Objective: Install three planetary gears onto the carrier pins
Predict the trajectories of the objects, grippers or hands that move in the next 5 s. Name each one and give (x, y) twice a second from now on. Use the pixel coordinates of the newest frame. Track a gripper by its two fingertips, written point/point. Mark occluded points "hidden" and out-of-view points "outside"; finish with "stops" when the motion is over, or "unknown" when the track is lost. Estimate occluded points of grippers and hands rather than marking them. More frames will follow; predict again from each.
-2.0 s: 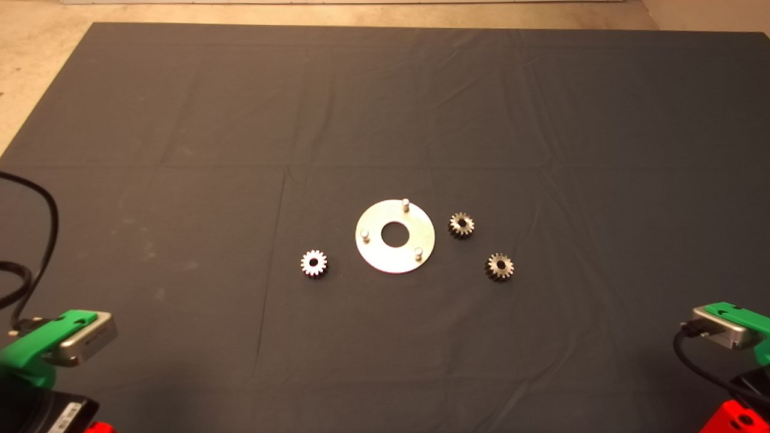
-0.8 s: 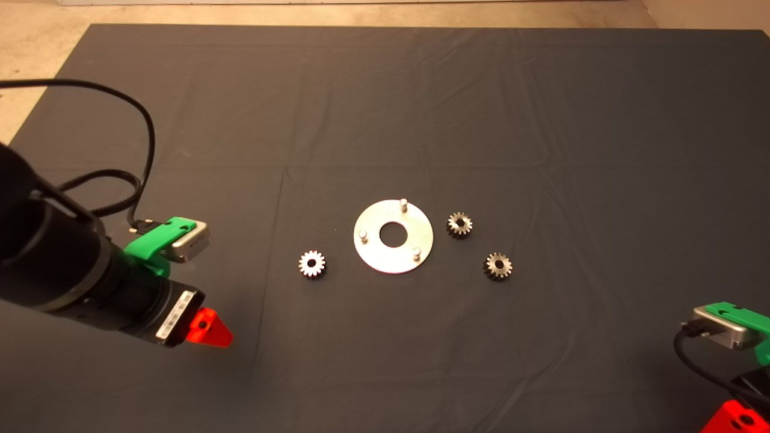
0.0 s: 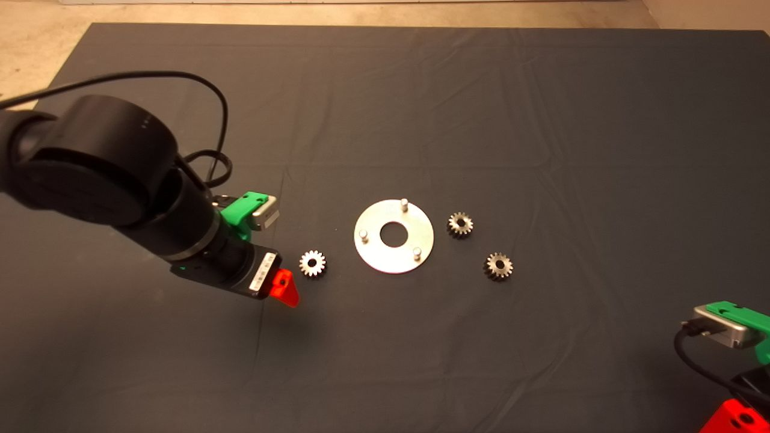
left gripper: (296, 306)/(245, 284) (314, 290)/(260, 271) (330, 282)/(277, 267) (339, 275)/(286, 263) (339, 276)/(287, 265) (339, 277)/(287, 266) (338, 277)/(288, 267) (336, 276)/(291, 267) (334, 276)/(292, 267) stops

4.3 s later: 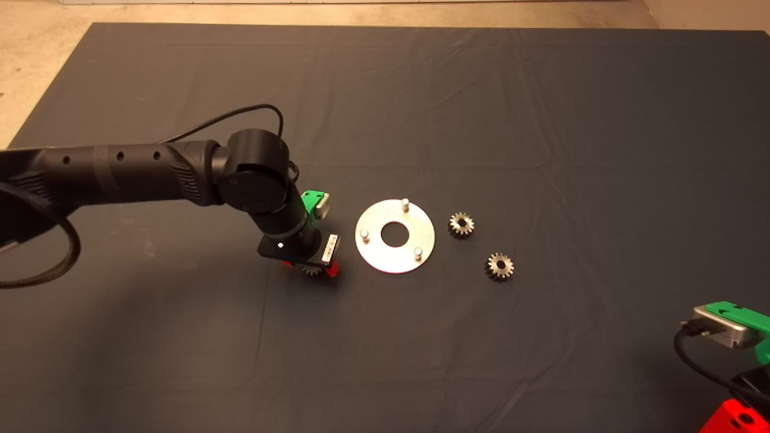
small silver gear: (313, 262) (313, 262) (313, 262) (312, 262) (311, 263) (310, 263) (307, 263) (308, 241) (323, 227) (345, 222) (353, 220)
left gripper: (332, 275)/(294, 267) (331, 275)/(295, 267) (329, 274)/(296, 266) (328, 273)/(297, 266) (326, 272)/(297, 265) (324, 271)/(296, 265) (321, 269)/(294, 264) (323, 247)/(294, 242) (337, 231)/(308, 227) (360, 225)/(331, 222) (368, 222)/(338, 220)

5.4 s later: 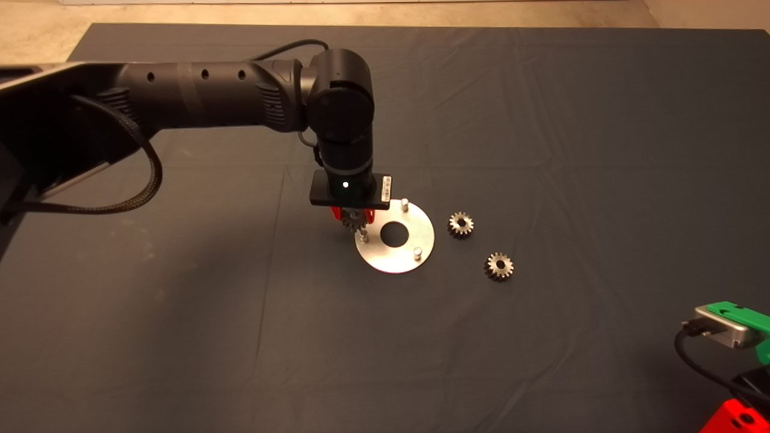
small silver gear: (354, 219) (354, 219) (354, 223) (354, 226) (354, 230) (354, 231) (356, 233) (360, 233) stops
left gripper: (369, 221)/(338, 219) (368, 222)/(338, 219) (369, 226)/(338, 223) (369, 229)/(339, 226) (369, 232)/(339, 230) (370, 234)/(339, 231) (371, 235)/(340, 233) (376, 237)/(345, 234) stops

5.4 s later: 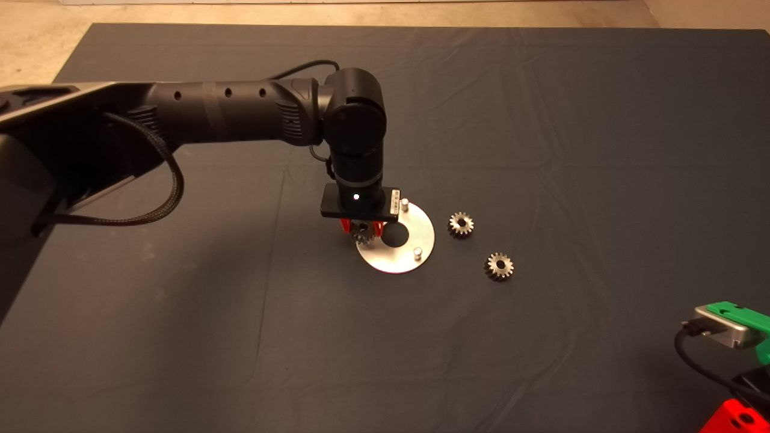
left gripper: (378, 236)/(348, 232) (377, 238)/(347, 234) (377, 240)/(346, 237) (375, 239)/(343, 236) (371, 230)/(333, 224) (366, 221)/(323, 212) (299, 286)/(254, 269) (227, 356)/(180, 331) (210, 370)/(167, 343) (187, 375)/(149, 347) (179, 379)/(142, 350)
right gripper: outside outside outside outside outside outside outside (615, 330)/(639, 286) (601, 260)/(616, 222) (558, 233)/(570, 195) (501, 228)/(513, 190)

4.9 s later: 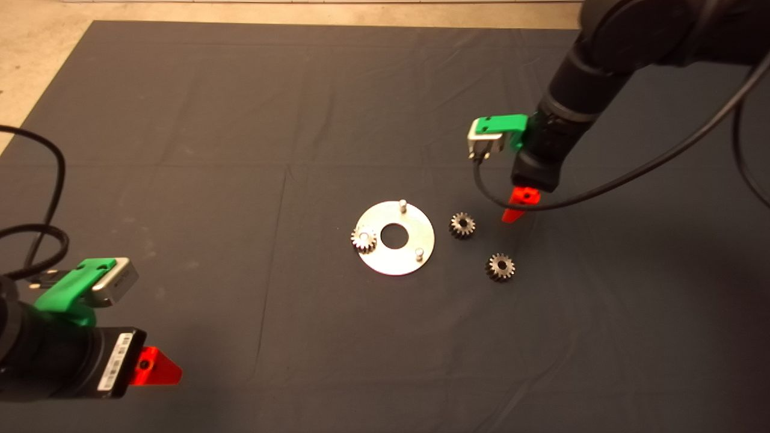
right gripper: (507, 221)/(520, 184) (485, 246)/(495, 207) (478, 249)/(487, 210) (471, 251)/(481, 211) (465, 252)/(475, 213) (461, 251)/(471, 210) stops

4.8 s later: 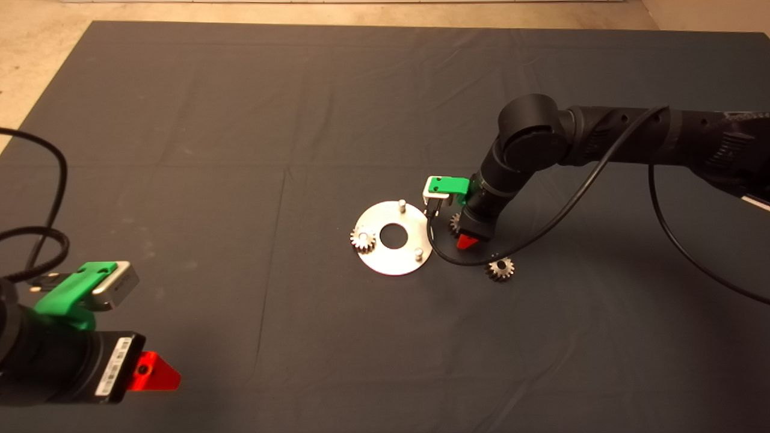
small dark metal gear: (462, 225) (461, 224) (460, 224) (460, 224) (460, 224) (457, 220) (450, 209) (442, 199) (434, 198) (426, 196) (419, 194)
right gripper: (460, 248)/(467, 210) (459, 245)/(466, 212) (458, 242)/(464, 214) (458, 241)/(464, 215) (458, 240)/(464, 215) (455, 236)/(461, 211) (448, 224)/(454, 200) (441, 215)/(447, 190) (433, 214)/(439, 188) (424, 213)/(431, 187) (417, 210)/(425, 183)

